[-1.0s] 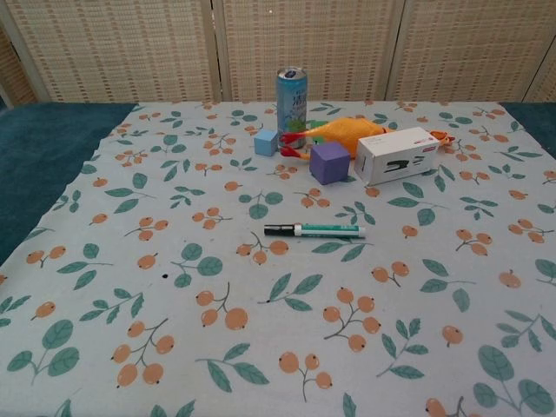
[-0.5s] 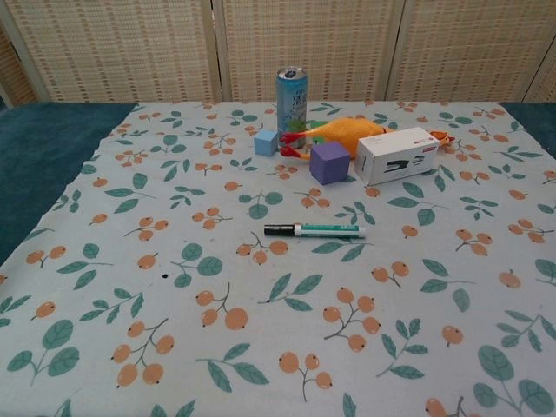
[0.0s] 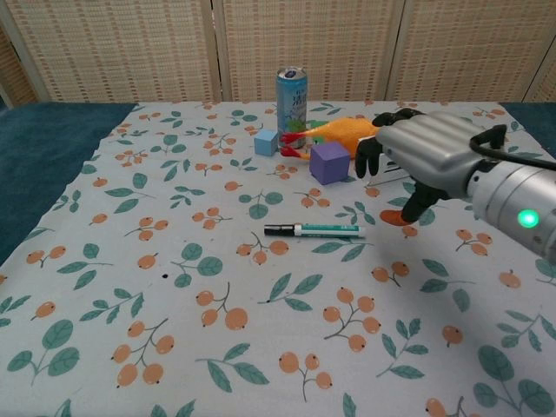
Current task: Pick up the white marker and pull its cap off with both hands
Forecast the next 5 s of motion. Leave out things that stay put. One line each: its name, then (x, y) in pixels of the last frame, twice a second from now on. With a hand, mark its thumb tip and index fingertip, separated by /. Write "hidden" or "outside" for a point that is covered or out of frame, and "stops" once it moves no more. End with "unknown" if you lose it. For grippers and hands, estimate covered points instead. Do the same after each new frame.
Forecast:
white and green marker: (321, 231) (321, 231) (322, 232) (326, 235) (322, 237) (301, 199) (272, 141) (267, 135) (248, 140) (244, 142) (242, 140)
black marker cap: (279, 230) (279, 230) (280, 231) (284, 237) (280, 238) (258, 189) (236, 117) (233, 103) (215, 107) (210, 107) (208, 103)
left robot hand: outside outside outside outside outside outside (102, 136)/(133, 103) (189, 138)/(208, 102) (208, 124)/(220, 100) (218, 123)/(226, 106) (220, 124)/(228, 109)
right robot hand: (382, 215)/(361, 175) (332, 230)/(318, 203) (332, 236)/(325, 218) (334, 242)/(331, 228) (329, 245)/(327, 231) (311, 211)/(308, 195) (283, 160)/(284, 143) (273, 154)/(276, 138) (253, 159)/(257, 145) (248, 161)/(253, 146) (245, 157)/(250, 142)

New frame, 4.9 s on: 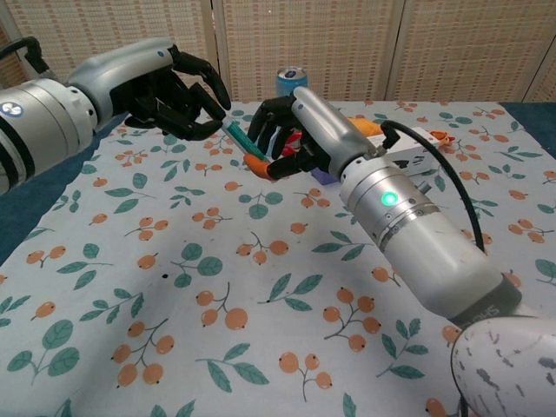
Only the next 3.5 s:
white and green marker: (242, 139) (242, 142) (241, 144) (269, 139) (321, 163) (350, 202) (353, 222) (354, 222)
black marker cap: (208, 102) (210, 104) (212, 101) (190, 92) (167, 165) (171, 227) (171, 248) (171, 254)
left robot hand: (220, 124)/(228, 108) (221, 123)/(228, 114) (221, 119)/(227, 114) (199, 109)/(206, 105) (173, 182)/(179, 177) (175, 232)/(186, 217) (182, 209)/(204, 154) outside
right robot hand: (245, 156)/(250, 142) (245, 160)/(250, 145) (244, 162)/(249, 146) (273, 157)/(277, 140) (326, 178)/(326, 162) (359, 211)/(347, 182) (369, 210)/(340, 146) outside

